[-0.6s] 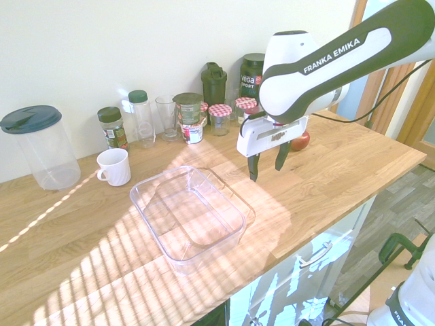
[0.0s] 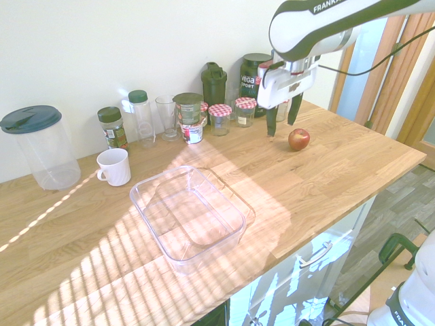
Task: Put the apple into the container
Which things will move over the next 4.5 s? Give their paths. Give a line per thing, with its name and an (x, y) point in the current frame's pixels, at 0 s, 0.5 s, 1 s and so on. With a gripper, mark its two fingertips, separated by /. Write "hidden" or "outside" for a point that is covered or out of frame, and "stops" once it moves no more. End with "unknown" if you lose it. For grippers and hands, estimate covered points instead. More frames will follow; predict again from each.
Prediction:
red apple: (299, 139) (299, 139) (299, 139) (299, 139) (296, 138) (270, 140) (217, 156) (205, 176) (194, 197) (188, 208)
robot gripper: (271, 136)/(290, 124) (285, 139)/(299, 128) (298, 143)/(307, 132) (295, 150)/(304, 138) (289, 149)/(299, 137) (262, 151)/(274, 138) (207, 171)/(221, 153) (195, 193)/(210, 174) (182, 215)/(199, 194) (175, 226)/(193, 204)

